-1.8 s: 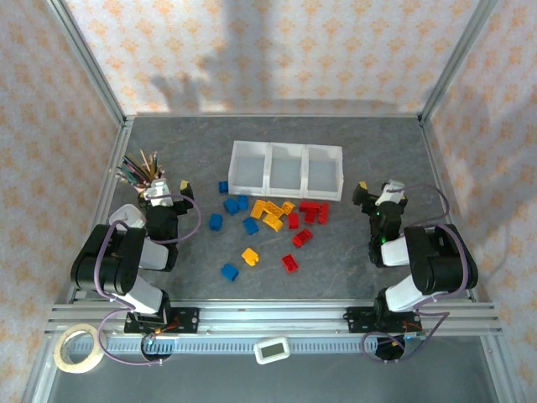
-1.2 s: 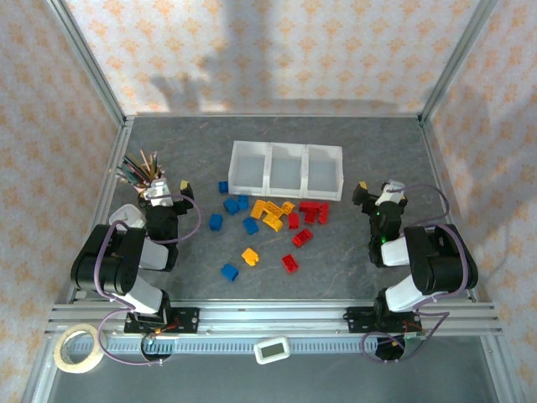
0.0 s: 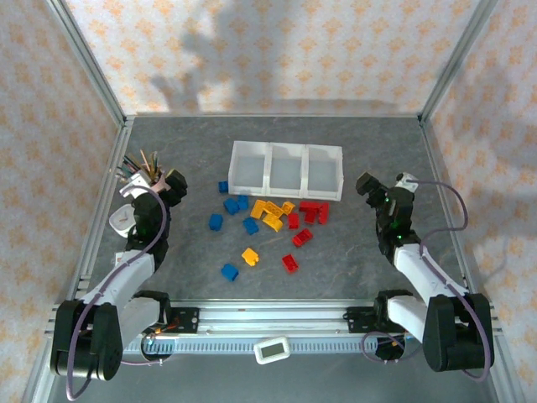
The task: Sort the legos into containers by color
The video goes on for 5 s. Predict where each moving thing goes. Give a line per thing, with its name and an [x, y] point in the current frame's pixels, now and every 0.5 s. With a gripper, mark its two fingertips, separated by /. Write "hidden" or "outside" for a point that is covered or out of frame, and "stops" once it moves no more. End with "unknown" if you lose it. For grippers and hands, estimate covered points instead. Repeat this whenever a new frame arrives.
blue lego brick: [216, 222] [216, 222] [216, 222] hidden [217, 222] hidden hidden hidden hidden [252, 171] [251, 170]
robot's left gripper: [148, 187]/[172, 172] [181, 201]/[206, 189] [198, 220]/[224, 213] [202, 221]/[221, 218] [208, 220]/[216, 219] [208, 203]/[217, 201] [229, 169]/[238, 167] [243, 156]/[251, 155] [242, 157]/[256, 157] [233, 154]/[249, 152] [205, 196]/[228, 189]
robot's right gripper: [368, 175]/[391, 190] [331, 188]/[356, 197] [292, 210]/[318, 213] [280, 210]/[306, 212] [279, 209]/[306, 211] [277, 197]/[304, 199] [283, 187]/[311, 191] [288, 183]/[316, 186] [287, 177]/[315, 180] [284, 181]/[312, 182] [276, 206]/[303, 206]

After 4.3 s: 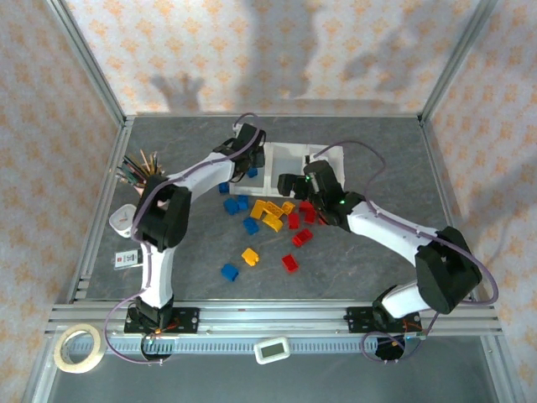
robot's left gripper: [241, 155]/[256, 154] [216, 179]/[235, 175] [209, 204]/[233, 195] [214, 208]/[237, 199] [208, 210]/[230, 202] [202, 212]/[224, 203] [211, 211]/[231, 203] [218, 209]/[226, 206] [216, 191]/[224, 188] [237, 155]/[245, 154] [244, 154]/[255, 154]
robot's right gripper: [285, 179]/[313, 181] [280, 200]/[307, 200] [276, 206]/[302, 207] [277, 205]/[304, 207] [278, 204]/[304, 206] [278, 204]/[304, 206] [277, 204]/[304, 206] [277, 204]/[304, 205] [275, 197]/[302, 198] [285, 180]/[313, 184] [286, 176]/[313, 179]

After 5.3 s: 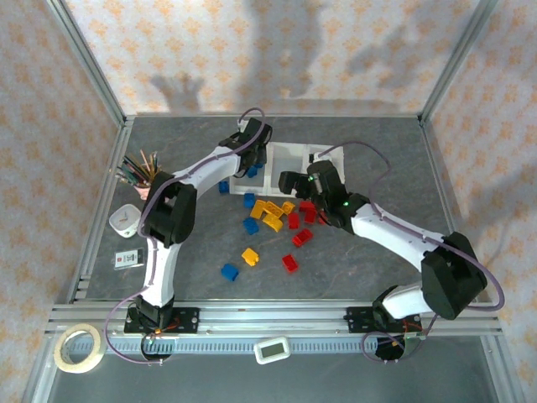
blue lego brick: [249, 200] [249, 200] hidden hidden hidden hidden hidden hidden [251, 164] stops
robot's left gripper: [242, 152]/[257, 152] [229, 176]/[246, 174] [234, 196]/[254, 194] [237, 199]/[252, 198] [241, 196]/[249, 195] [235, 188]/[243, 188] [245, 154]/[253, 153] [244, 158]/[253, 157] [238, 152]/[254, 150] [197, 177]/[214, 172] [192, 204]/[208, 199]
robot's right gripper: [286, 176]/[314, 179] [285, 194]/[311, 197] [284, 202]/[310, 205] [285, 201]/[310, 204] [285, 200]/[310, 203] [289, 191]/[316, 195] [293, 180]/[320, 185] [293, 178]/[321, 183] [292, 177]/[320, 181] [282, 191]/[310, 193] [271, 198]/[298, 200]

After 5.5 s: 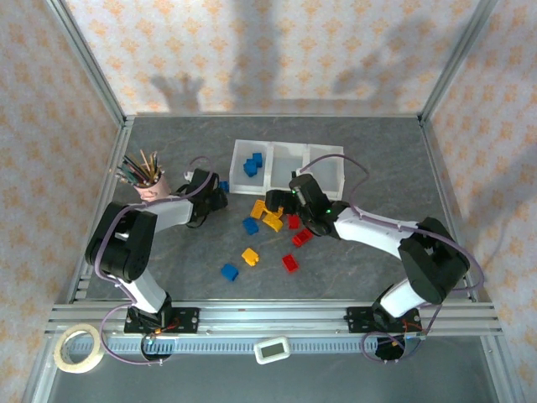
white three-compartment tray: [287, 170] [292, 167] [296, 164] stops
blue lego brick: [251, 170] [257, 168] [263, 167] stops
blue lego brick: [257, 160] [263, 154] [268, 149] stops
blue lego brick: [251, 164] [255, 160] [259, 156] stops
blue lego brick: [223, 186] hidden hidden hidden hidden hidden [250, 169] stops
robot's left gripper: [201, 203]/[219, 197] [208, 188]/[230, 183] [212, 183]/[229, 179] [215, 184]/[220, 183] [225, 171]/[231, 170] [248, 146]/[254, 145] [246, 147]/[260, 146] [231, 158]/[248, 156] [232, 213]/[251, 212] [234, 225]/[258, 223] [230, 224]/[248, 222]
robot's right gripper: [271, 197]/[298, 198] [270, 195]/[298, 196] [271, 196]/[299, 197] [271, 195]/[299, 196] [284, 183]/[312, 186] [293, 178]/[320, 183] [292, 177]/[320, 180] [292, 192]/[319, 195] [285, 217]/[311, 218] stops

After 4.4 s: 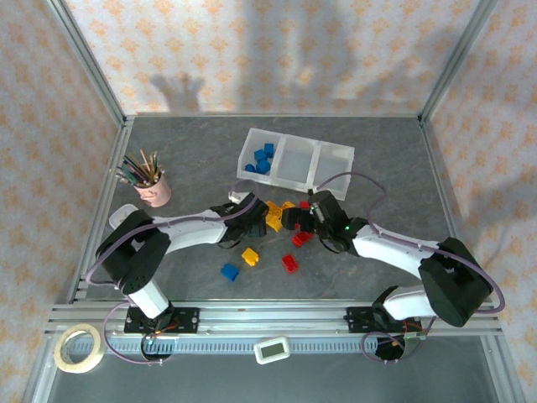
robot's left gripper: [234, 226]/[258, 224] [232, 223]/[251, 221] [235, 222]/[245, 221] [236, 215]/[244, 214] [267, 171]/[274, 170] [287, 153]/[300, 153] [281, 151]/[298, 152] [243, 178]/[262, 178] [219, 224]/[240, 222] [213, 265]/[237, 261] [209, 276]/[232, 271]
robot's right gripper: [286, 215]/[313, 217] [287, 214]/[314, 216] [286, 211]/[313, 213] [286, 204]/[313, 207] [311, 180]/[338, 189] [321, 175]/[347, 185] [314, 176]/[340, 184] [294, 189]/[320, 192] [274, 223]/[299, 220] [273, 228]/[298, 226] [272, 229]/[298, 226]

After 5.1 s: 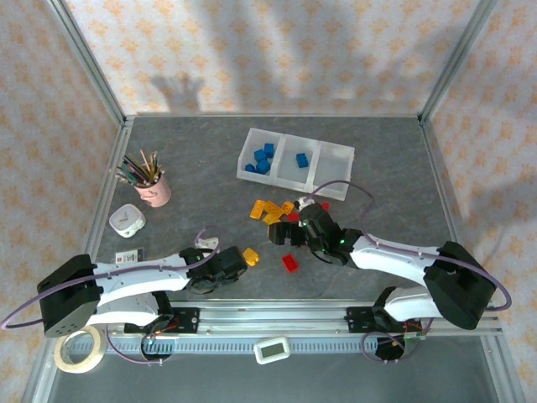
white three-compartment tray: [296, 164] [296, 164] [296, 164] [296, 164] [296, 164] [296, 164] [296, 164] [297, 164] [299, 165] [304, 165] [310, 165]
blue lego brick: [263, 167] [263, 167] [263, 167] hidden hidden [263, 167] [263, 167] [263, 167] [266, 169] [271, 172] [276, 175]
blue lego brick: [268, 149] [268, 149] [268, 149] hidden hidden hidden hidden [269, 150] [270, 152] [273, 155] [276, 157]
blue lego brick: [259, 156] [259, 156] [259, 156] hidden hidden hidden hidden [260, 157] [262, 159] [266, 163] [270, 166]
blue lego brick: [250, 169] [250, 169] [250, 169] hidden hidden hidden hidden [250, 169] [253, 172] [259, 176] [264, 179]
blue lego brick: hidden hidden hidden hidden hidden hidden hidden [263, 152] [265, 155] [270, 159] [274, 163]
robot's left gripper: [210, 275]/[229, 271] [215, 271]/[224, 269] [228, 248]/[237, 247] [248, 180]/[257, 179] [253, 156]/[260, 156] [249, 152]/[263, 151] [239, 147]/[254, 145] [232, 148]/[247, 145] [245, 173]/[253, 171] [251, 173]/[261, 171] [249, 170]/[258, 168]
robot's right gripper: [272, 229]/[298, 226] [273, 228]/[298, 226] [278, 218]/[304, 217] [312, 187]/[339, 195] [311, 185]/[338, 192] [310, 183]/[337, 189] [302, 167]/[329, 172] [296, 155]/[318, 159] [298, 152]/[313, 155] [308, 155]/[319, 156] [308, 155]/[318, 157]

